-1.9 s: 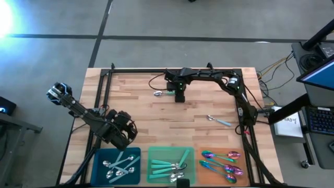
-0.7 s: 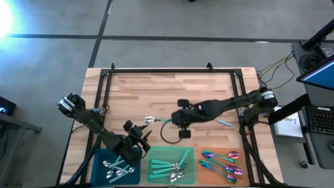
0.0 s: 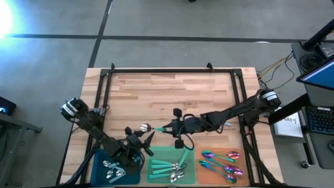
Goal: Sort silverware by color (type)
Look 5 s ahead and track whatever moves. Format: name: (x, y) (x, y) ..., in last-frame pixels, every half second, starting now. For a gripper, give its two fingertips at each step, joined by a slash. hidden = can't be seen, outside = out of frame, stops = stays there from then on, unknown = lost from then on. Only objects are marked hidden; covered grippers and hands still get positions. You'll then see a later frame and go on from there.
green-handled spoon: (157, 129) (157, 128) (157, 129) (157, 133) (159, 143) (159, 152) (161, 157) (167, 160) (171, 161) stops
robot's left gripper: (150, 127)/(154, 131) (157, 128)/(161, 132) (159, 126)/(163, 131) (162, 127)/(163, 128) (168, 139)/(168, 139) (169, 159)/(169, 160) (164, 169)/(164, 170) (168, 166)/(168, 169) (168, 165)/(168, 171) (168, 163)/(168, 168) (169, 161)/(169, 166)
robot's right gripper: (163, 131)/(163, 128) (163, 131)/(163, 128) (163, 131)/(163, 129) (164, 131)/(164, 129) (178, 131)/(178, 123) (198, 126)/(200, 119) (216, 124)/(219, 117) (224, 124)/(226, 117) (223, 125)/(225, 119) (220, 124)/(222, 118) (219, 123)/(220, 119)

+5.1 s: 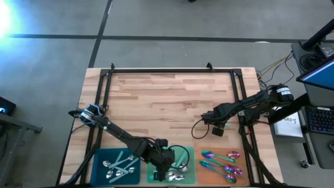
blue-handled spoon: (219, 121) (201, 118) (184, 115) (175, 117) (169, 114) (165, 114) (165, 115) (164, 116) (151, 130) (128, 164) (120, 167)
robot's left gripper: (169, 160)/(169, 165) (168, 156)/(168, 161) (163, 145)/(164, 150) (157, 131)/(158, 136) (160, 116)/(161, 120) (166, 113)/(167, 118) (168, 113)/(170, 117) (167, 116)/(167, 117) (154, 134)/(154, 135) (125, 171)/(125, 172) (109, 171)/(110, 174)
robot's right gripper: (219, 123)/(219, 121) (211, 120)/(211, 119) (183, 117)/(183, 116) (175, 119)/(175, 118) (167, 115)/(167, 114) (166, 112)/(166, 112) (165, 115)/(165, 115) (167, 117)/(167, 114) (182, 124)/(183, 119) (192, 130)/(193, 126) (192, 130)/(193, 126)

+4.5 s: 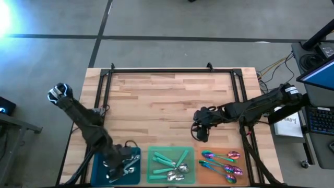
blue-handled spoon: (128, 164) (120, 167) (111, 170) stops
robot's left gripper: (125, 171)/(125, 172) (109, 171)/(110, 174) (126, 158)/(127, 162) (138, 145)/(139, 149) (138, 141)/(138, 145) (138, 140)/(138, 145) (138, 140)/(138, 144) (138, 140)/(139, 144) (139, 138)/(140, 142) (140, 136)/(140, 140) (142, 130)/(143, 134)
robot's right gripper: (192, 130)/(193, 126) (192, 130)/(193, 126) (194, 129)/(194, 124) (202, 115)/(202, 111) (208, 110)/(209, 106) (207, 112)/(208, 108) (205, 112)/(206, 109) (205, 111)/(206, 108) (206, 109)/(207, 106) (213, 98)/(214, 95) (214, 96)/(214, 93)

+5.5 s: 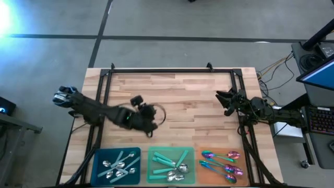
robot's left gripper: (154, 106)/(156, 110) (155, 94)/(157, 97) (143, 92)/(145, 95) (135, 94)/(137, 96) (130, 90)/(132, 92) (113, 82)/(116, 83) (111, 82)/(114, 82) (112, 83)/(116, 83) stops

